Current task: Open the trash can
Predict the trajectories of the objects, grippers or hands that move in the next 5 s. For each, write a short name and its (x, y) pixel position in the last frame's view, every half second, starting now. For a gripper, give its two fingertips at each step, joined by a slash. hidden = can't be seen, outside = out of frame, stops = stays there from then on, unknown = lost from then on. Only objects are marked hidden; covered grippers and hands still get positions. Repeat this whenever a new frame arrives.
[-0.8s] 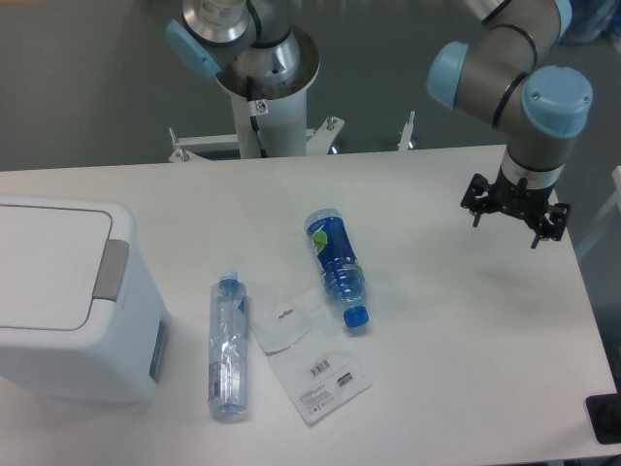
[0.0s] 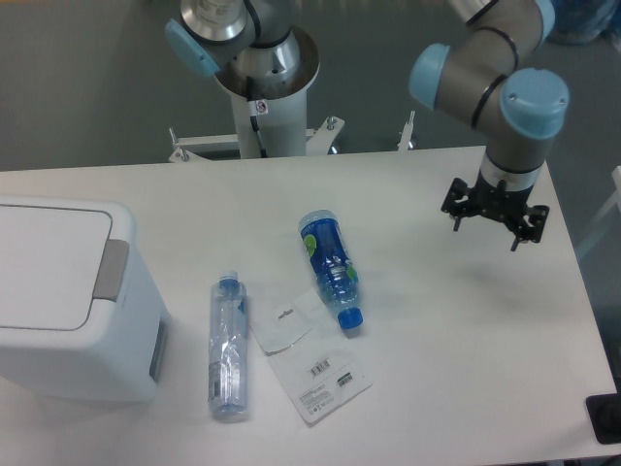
gripper: (515, 244)/(461, 226) (471, 255)/(416, 245) (410, 245)/(350, 238) (324, 247)/(258, 240) (258, 260)/(185, 247) (233, 291)/(158, 276) (205, 297)/(129, 280) (197, 292)/(122, 274) (187, 291)/(115, 273) stops

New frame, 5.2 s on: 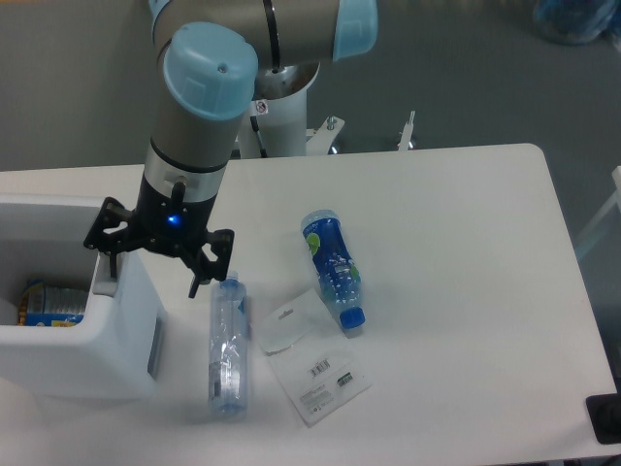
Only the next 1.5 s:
gripper: (189, 291)/(116, 273) (228, 286)/(153, 271) (354, 272)/(282, 267) (455, 266)/(390, 259)

